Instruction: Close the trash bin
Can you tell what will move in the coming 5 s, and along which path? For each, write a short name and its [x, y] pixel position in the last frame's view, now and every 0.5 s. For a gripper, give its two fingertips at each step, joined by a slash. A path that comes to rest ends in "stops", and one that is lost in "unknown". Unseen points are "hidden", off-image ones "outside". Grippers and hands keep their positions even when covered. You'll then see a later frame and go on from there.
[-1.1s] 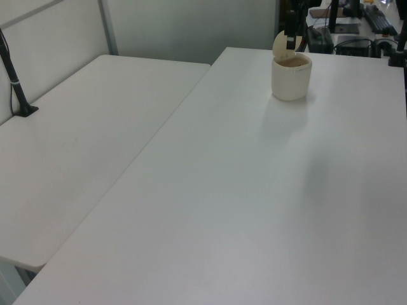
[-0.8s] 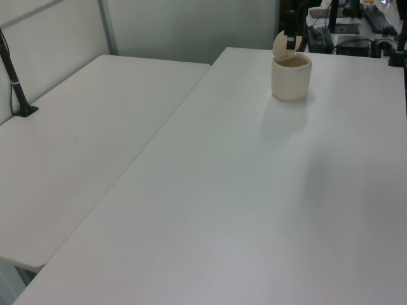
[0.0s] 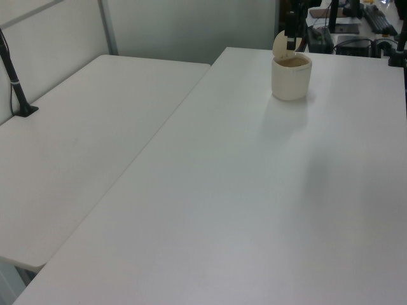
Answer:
cream trash bin lid: [287, 44] [287, 44] [287, 44] [287, 44] [287, 44] [287, 44] [287, 44] [287, 44] [287, 44] [290, 51] [291, 59]
gripper: [299, 38]/[291, 49] [296, 45]/[293, 49] [295, 47]/[295, 47] [303, 39]/[303, 39] [307, 23]/[307, 23] [296, 18]/[296, 18] [293, 15]/[293, 15] [291, 21]/[291, 21] [291, 32]/[291, 32] [295, 46]/[295, 46] [291, 62]/[291, 62]

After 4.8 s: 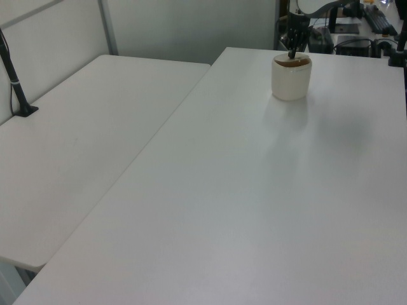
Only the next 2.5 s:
gripper: [291, 58]/[291, 58] [291, 63]/[291, 63] [287, 58]/[287, 58] [278, 52]/[278, 52] [283, 51]/[281, 53] [287, 46]/[276, 58]

